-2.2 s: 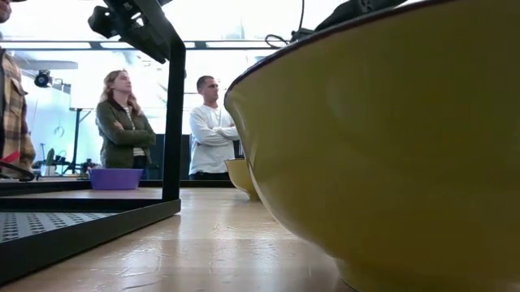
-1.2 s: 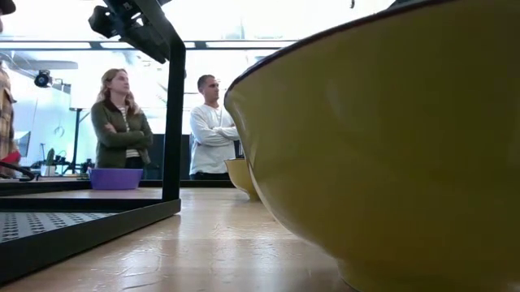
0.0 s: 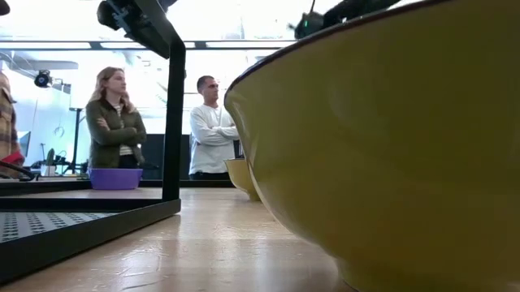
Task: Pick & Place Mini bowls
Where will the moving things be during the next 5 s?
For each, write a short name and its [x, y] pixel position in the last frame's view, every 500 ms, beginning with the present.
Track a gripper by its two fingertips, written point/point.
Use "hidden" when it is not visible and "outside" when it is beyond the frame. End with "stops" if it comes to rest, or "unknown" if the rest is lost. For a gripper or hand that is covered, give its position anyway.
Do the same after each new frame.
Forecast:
blue plastic bowl: hidden hidden [258, 72] [256, 70] [254, 71] [252, 73] [250, 74] [240, 76] [180, 81] [99, 69] [31, 87]
robot's left gripper: [168, 53]/[173, 52] [205, 39]/[209, 39] [220, 54]/[226, 53] [223, 51]/[229, 49] [224, 61]/[230, 59] [225, 62]/[225, 62] [227, 65]/[227, 65] [214, 66]/[214, 66] [179, 78]/[179, 78] [116, 83]/[116, 83] [36, 104]/[36, 104]
robot's right gripper: [300, 113]/[300, 113] [286, 85]/[286, 85] [275, 71]/[275, 71] [270, 66]/[270, 66] [266, 61]/[266, 61] [266, 61]/[266, 61] [260, 57]/[265, 59] [254, 39]/[263, 45] outside/[270, 11] outside/[275, 5] outside

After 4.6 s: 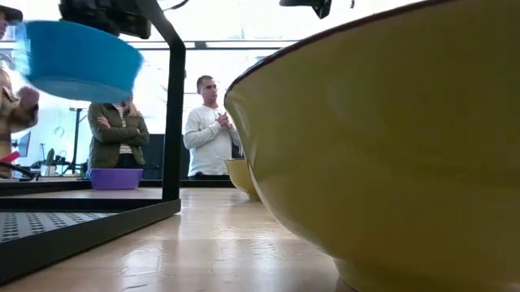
blue plastic bowl: [79, 62] [19, 93] [10, 147] [2, 169] [2, 167] [2, 166] stops
robot's left gripper: [97, 83]/[97, 83] [25, 110]/[25, 110] outside outside outside outside outside [14, 116]/outside [106, 70]/[103, 65] [139, 46]/[140, 42] [142, 44]/[143, 41]
robot's right gripper: outside/[275, 3] outside outside outside outside outside outside outside [284, 5]/[281, 22] [276, 84]/[278, 96] [277, 139]/[280, 146]

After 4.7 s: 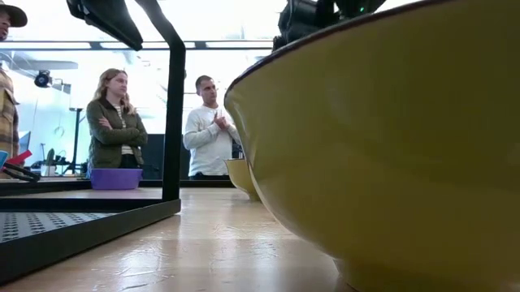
yellow bowl: [262, 178] [262, 178] [262, 178] [262, 178] [262, 178] [263, 177] [239, 140] [227, 116] [212, 138] [198, 160] [193, 171]
robot's left gripper: [139, 46]/[140, 42] [142, 44]/[143, 41] [142, 45]/[143, 41] [143, 45]/[144, 42] [143, 44]/[145, 41] [144, 44]/[145, 41] [144, 44]/[145, 42] [147, 35]/[148, 32] [149, 27]/[151, 23] [149, 24]/[150, 20] [149, 21]/[151, 17]
robot's right gripper: [276, 107]/[278, 118] [277, 147]/[281, 153] [274, 168]/[279, 173] [272, 172]/[277, 178] [272, 177]/[277, 181] [270, 177]/[271, 178] [244, 145]/[245, 145] [230, 122]/[230, 122] [201, 137]/[201, 137] [202, 164]/[202, 164] [203, 166]/[203, 167]

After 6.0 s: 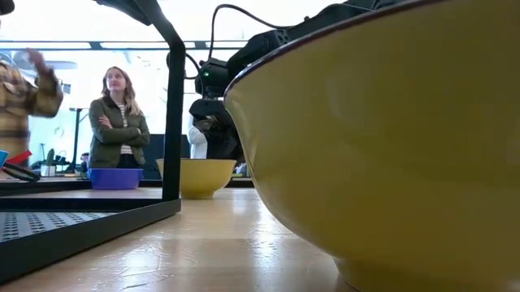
yellow bowl: [196, 178] [196, 178] [196, 178] [196, 178] [196, 178] [196, 178] [198, 178] [191, 168] [178, 149] [115, 82] [27, 28]
robot's left gripper: [149, 21]/[150, 18] [149, 21]/[150, 18] [144, 43]/[148, 40] [138, 106]/[146, 103] [153, 140]/[162, 137] [156, 158]/[165, 155] [164, 175]/[173, 173] [172, 176]/[173, 176] [158, 145]/[159, 145] [111, 105]/[111, 104] [34, 63]/[34, 62]
robot's right gripper: [204, 172]/[210, 177] [209, 134]/[216, 141] [228, 47]/[231, 57] [262, 3]/[261, 13] outside/[272, 5] outside/[270, 2] outside/[269, 1] outside/[269, 0] outside/[269, 0] outside outside

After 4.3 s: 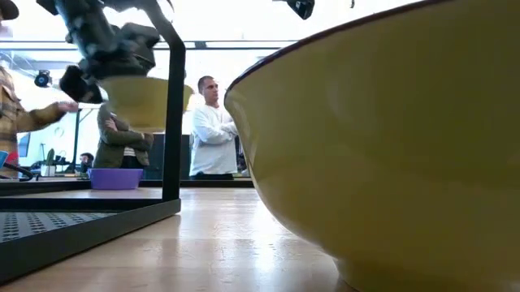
yellow bowl: [146, 102] [53, 43] [4, 20] hidden hidden hidden hidden hidden hidden hidden hidden
robot's left gripper: [131, 115]/[132, 115] [72, 72]/[71, 71] outside outside outside outside outside outside outside outside outside

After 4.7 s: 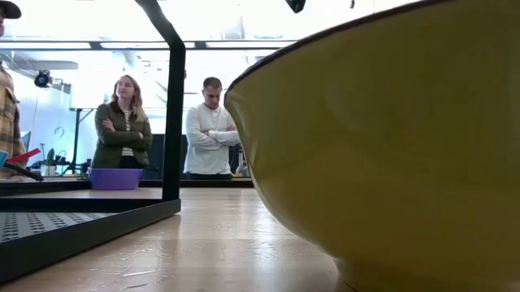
robot's left gripper: outside outside outside outside outside outside [70, 51]/[69, 37] [137, 76]/[143, 69] [136, 103]/[144, 100] [123, 125]/[130, 125] [130, 146]/[137, 148]

